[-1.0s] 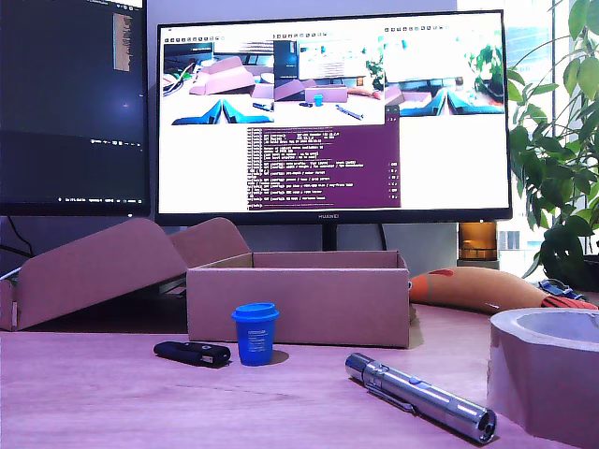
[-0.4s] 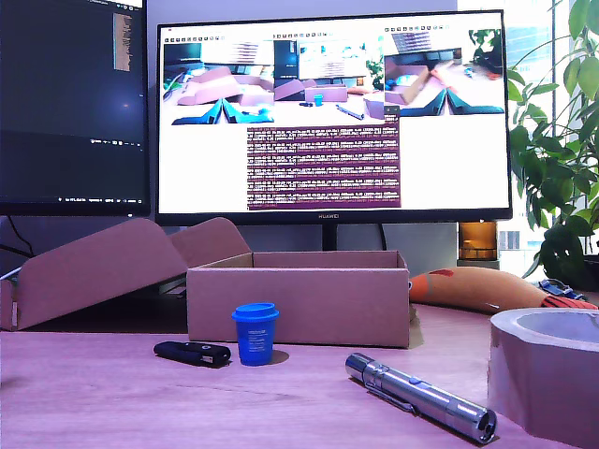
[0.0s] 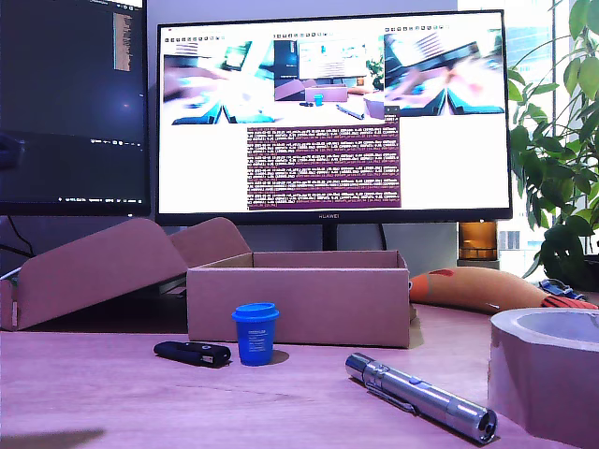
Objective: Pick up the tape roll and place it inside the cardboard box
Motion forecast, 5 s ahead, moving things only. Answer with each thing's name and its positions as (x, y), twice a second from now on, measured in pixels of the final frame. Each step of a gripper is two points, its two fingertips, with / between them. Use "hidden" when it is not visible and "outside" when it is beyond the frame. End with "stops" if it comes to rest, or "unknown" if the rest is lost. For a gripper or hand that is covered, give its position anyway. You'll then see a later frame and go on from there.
brown tape roll: (564, 376) (564, 376) (564, 376) (564, 376) (564, 376) (576, 375) (513, 299) (447, 220) (382, 224) (342, 237) (317, 231)
open cardboard box: (298, 298) (298, 298) (298, 298) (298, 298) (298, 298) (298, 298) (298, 298) (298, 298) (297, 297) (283, 295) (279, 295)
right gripper: outside (548, 154)/(562, 158) (536, 231)/(574, 231) (520, 331)/(591, 327) (527, 377)/(587, 371) (544, 392)/(567, 386) (471, 307)/(492, 301) (395, 218)/(414, 211) (330, 218)/(349, 212) (293, 236)/(311, 230) (272, 230)/(289, 224)

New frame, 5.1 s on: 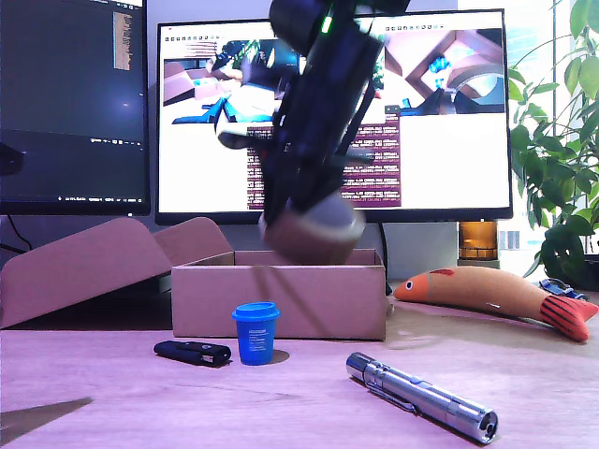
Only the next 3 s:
right gripper: (268, 226)/(285, 222) (269, 247)/(291, 245) (271, 268)/(297, 268) (262, 232)/(280, 232) (254, 197)/(264, 196) (322, 168)/(328, 168) (504, 150)/(512, 151)

